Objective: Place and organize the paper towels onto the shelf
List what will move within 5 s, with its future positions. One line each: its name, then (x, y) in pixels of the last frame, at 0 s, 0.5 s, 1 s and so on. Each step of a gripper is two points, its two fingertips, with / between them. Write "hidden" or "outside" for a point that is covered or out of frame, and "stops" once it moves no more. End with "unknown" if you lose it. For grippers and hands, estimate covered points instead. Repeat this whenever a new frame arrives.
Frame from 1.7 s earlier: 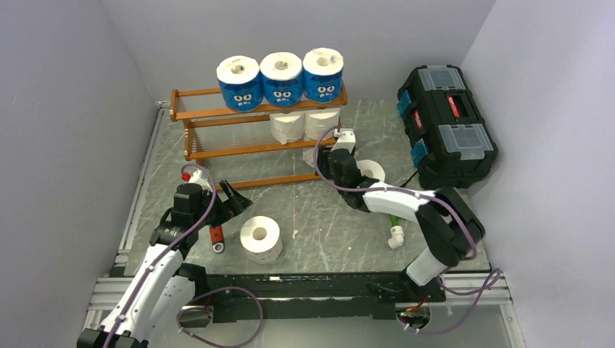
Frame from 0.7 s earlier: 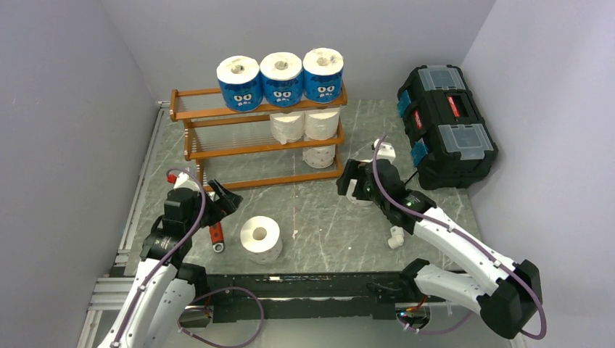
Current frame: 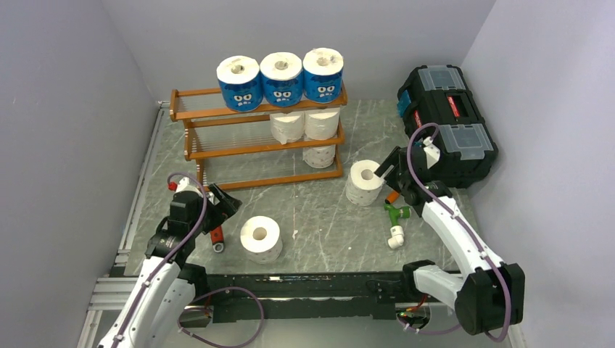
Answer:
white paper towel roll: (364, 183) (364, 183) (364, 183) (364, 183) (364, 183) (364, 183) (363, 184) (353, 190) (336, 200) (323, 207) (323, 207)
robot's right gripper: (380, 169)/(399, 183) (375, 171)/(395, 184) (371, 172)/(389, 183) (371, 172)/(387, 182) (371, 173)/(385, 182) (372, 175)/(382, 181) (373, 178)/(381, 182) (359, 184)/(367, 187) (331, 198)/(340, 199) (323, 193)/(343, 193) (328, 198)/(347, 197)

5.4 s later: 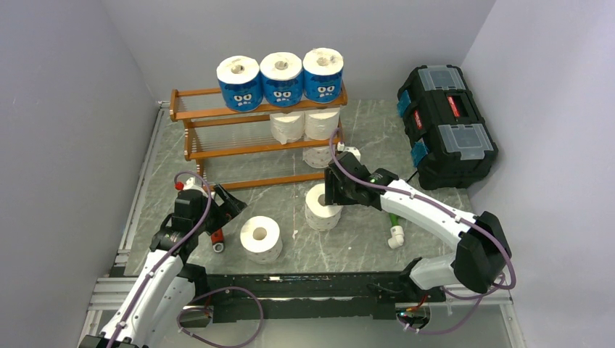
white paper towel roll: (323, 207) (323, 206) (317, 198) (307, 185) (299, 176) (296, 172) (294, 170) (292, 168) stops
robot's right gripper: (327, 199)/(344, 198) (330, 199)/(340, 199) (329, 196)/(337, 196) (315, 176)/(323, 177) (309, 168)/(317, 169) (304, 163)/(312, 165) (302, 160)/(309, 161) (301, 158)/(308, 160) (298, 160)/(312, 163) (300, 160)/(317, 165) (306, 163)/(325, 169)

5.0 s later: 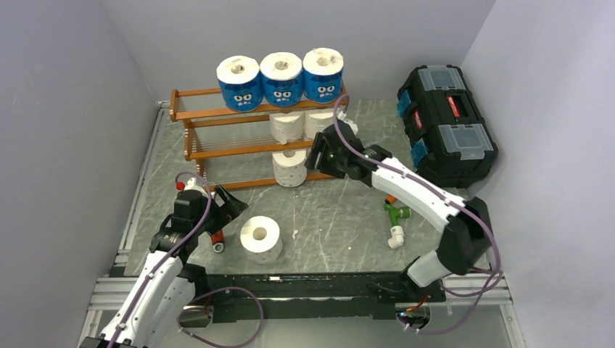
robot's right gripper: (306, 164)/(325, 169) (320, 188)/(336, 185) (304, 189)/(316, 182) (298, 186)/(307, 182) (292, 179)/(304, 174) (290, 176)/(301, 173) (288, 172)/(298, 169) (287, 168)/(298, 166) (289, 170)/(302, 167) (290, 175)/(291, 174) (284, 180)/(285, 180)

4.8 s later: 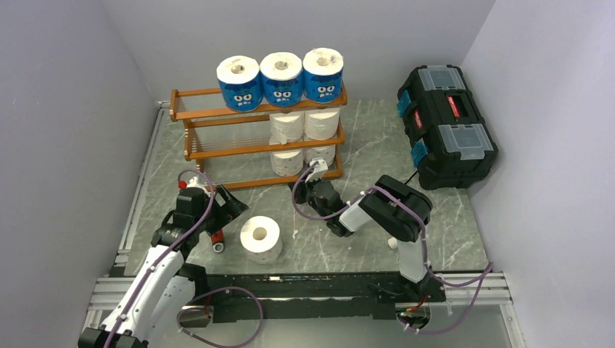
robot's left gripper: (227, 220)/(246, 206) (227, 221)/(246, 207) (227, 222)/(246, 208) (227, 222)/(246, 208) (231, 209)/(248, 195) (245, 189)/(250, 184) (226, 194)/(239, 182) (210, 217)/(230, 199) (214, 213)/(236, 201) (221, 219)/(245, 211) (221, 220)/(247, 215)
robot's right gripper: (287, 183)/(288, 183) (282, 174)/(284, 173) (284, 167)/(286, 167) (290, 175)/(295, 174) (310, 172)/(322, 169) (336, 190)/(347, 189) (324, 195)/(342, 193) (332, 193)/(356, 197) (327, 190)/(353, 192) stops

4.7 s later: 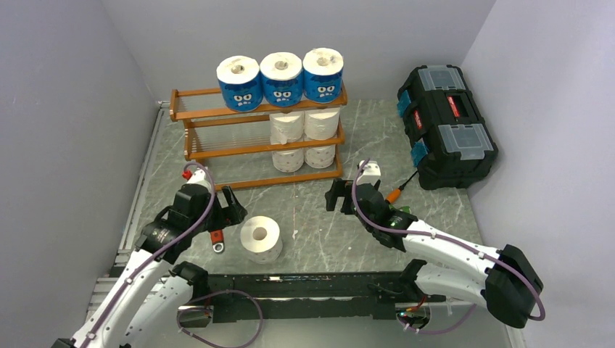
white paper towel roll: (261, 239) (261, 239) (261, 239) (261, 239) (262, 240) (263, 240) (266, 235) (275, 219) (282, 214) stops
robot's left gripper: (220, 218)/(245, 211) (225, 222)/(250, 218) (233, 228)/(258, 227) (236, 231)/(259, 231) (240, 234)/(261, 235) (247, 235)/(258, 236) (249, 232)/(259, 232) (260, 214)/(270, 213) (264, 212)/(277, 210) (252, 208)/(277, 206) (253, 207)/(277, 207)

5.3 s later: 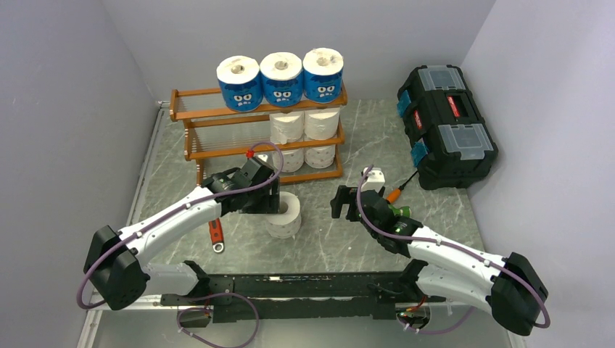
white paper towel roll: (283, 215) (283, 215) (281, 216) (260, 202) (243, 189) (242, 188) (245, 182) (249, 177) (251, 173) (254, 170) (256, 169)
robot's left gripper: (258, 209)/(279, 209) (263, 210)/(277, 209) (265, 210)/(275, 210) (246, 207)/(254, 204) (225, 196)/(231, 189) (229, 195)/(233, 187) (237, 183)/(241, 176) (237, 179)/(241, 172) (240, 174)/(244, 168) (243, 170)/(247, 164) (245, 170)/(249, 163)

